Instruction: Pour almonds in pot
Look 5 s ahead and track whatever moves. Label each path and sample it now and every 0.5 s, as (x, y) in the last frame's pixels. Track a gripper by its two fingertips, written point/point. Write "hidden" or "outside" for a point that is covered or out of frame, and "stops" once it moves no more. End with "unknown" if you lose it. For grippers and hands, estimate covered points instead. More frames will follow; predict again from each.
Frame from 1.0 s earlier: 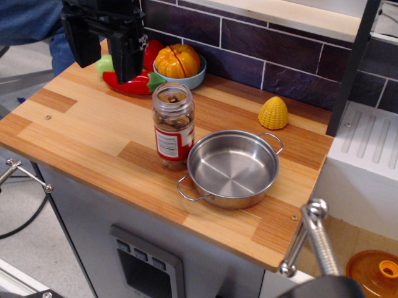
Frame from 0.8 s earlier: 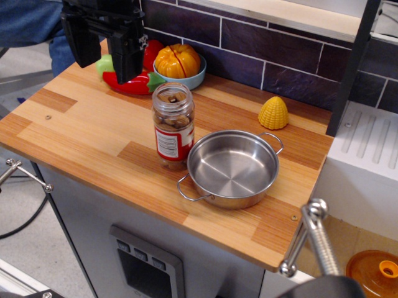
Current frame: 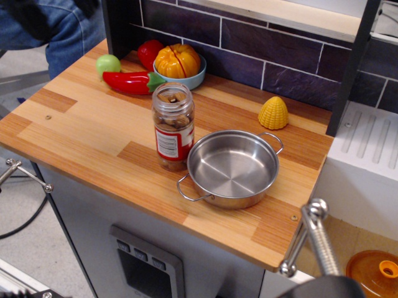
clear almond jar with red label: (173, 127) (173, 127) (173, 127) (173, 127) (173, 127) (175, 127) (178, 126) (200, 119) (209, 115) (198, 81) (229, 91)
steel pot with two handles: (233, 169) (233, 169) (233, 169) (233, 169) (233, 169) (234, 169) (235, 169) (247, 174) (251, 177) stops
black two-finger gripper: (42, 37)/(91, 14) (24, 47)/(70, 19) (40, 88)/(81, 60) (62, 108)/(96, 78) (83, 114)/(108, 83) (124, 127)/(144, 96) (155, 142)/(173, 108) (188, 143)/(207, 110) (199, 142)/(226, 116) (179, 107)/(212, 87) (203, 114)/(240, 98)

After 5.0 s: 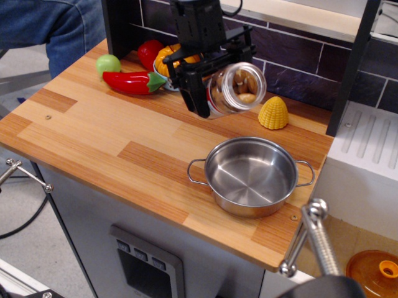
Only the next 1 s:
clear almond jar with red label: (229, 91) (221, 101) (230, 118)
black two-finger gripper: (203, 114)/(240, 98) (192, 115)/(235, 97) (198, 121)/(245, 104)

